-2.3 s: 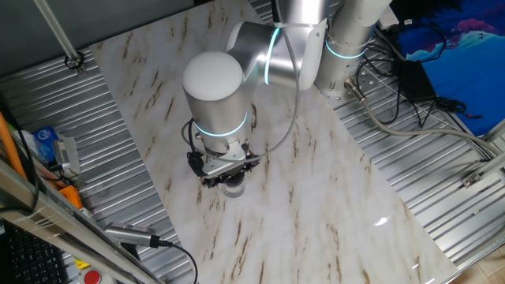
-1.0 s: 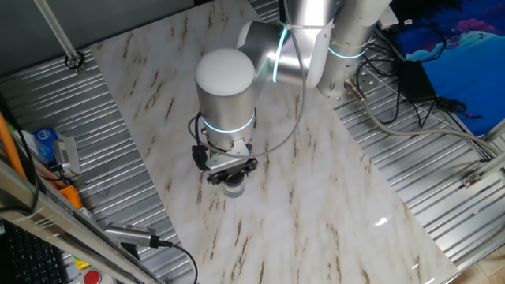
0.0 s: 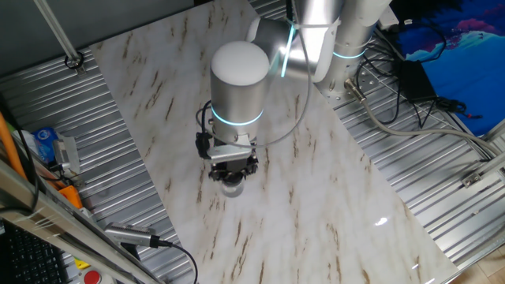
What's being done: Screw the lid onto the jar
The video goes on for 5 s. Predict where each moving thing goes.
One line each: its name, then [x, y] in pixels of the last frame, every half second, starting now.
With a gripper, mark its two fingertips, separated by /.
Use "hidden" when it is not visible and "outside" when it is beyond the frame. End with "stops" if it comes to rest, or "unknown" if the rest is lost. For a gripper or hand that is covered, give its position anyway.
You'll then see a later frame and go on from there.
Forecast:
gripper: [244, 177]/[223, 181] [243, 178]/[222, 180] [242, 179]/[221, 180] [240, 180]/[218, 179] [239, 180]/[218, 176] [238, 181]/[217, 176] [238, 180]/[217, 177] [242, 179]/[212, 176] stops

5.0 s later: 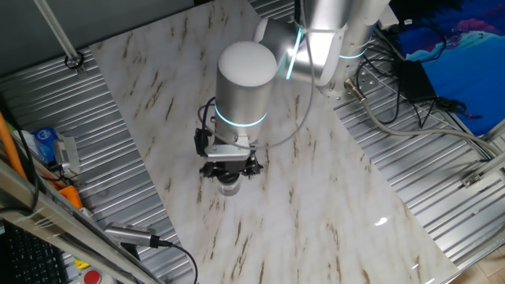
gripper: [249, 177]/[213, 179] [250, 172]/[213, 175] [248, 171]/[216, 172] [242, 172]/[222, 172] [237, 172]/[228, 172] [235, 172]/[227, 172] stops

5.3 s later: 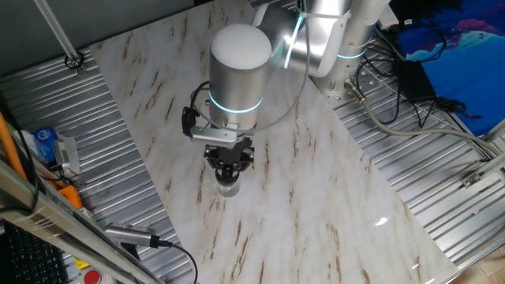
gripper: [232, 173]/[224, 172] [232, 173]/[224, 170] [231, 173]/[223, 170] [232, 174]/[220, 170] [241, 173]/[213, 168] [245, 168]/[210, 171] [241, 169]/[215, 173] [232, 172]/[223, 173] [231, 172]/[224, 173] [232, 170]/[219, 174] [233, 170]/[219, 174]

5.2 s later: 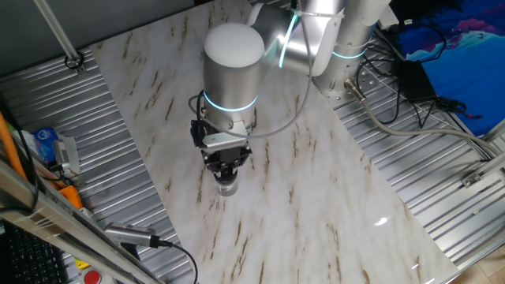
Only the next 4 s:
gripper: [232, 170]/[220, 174] [229, 171]/[221, 173] [229, 171]/[221, 173] [228, 171]/[220, 172] [225, 171]/[217, 170] [225, 170]/[217, 170] [224, 171]/[216, 171] [227, 173]/[212, 173] [234, 173]/[202, 173]

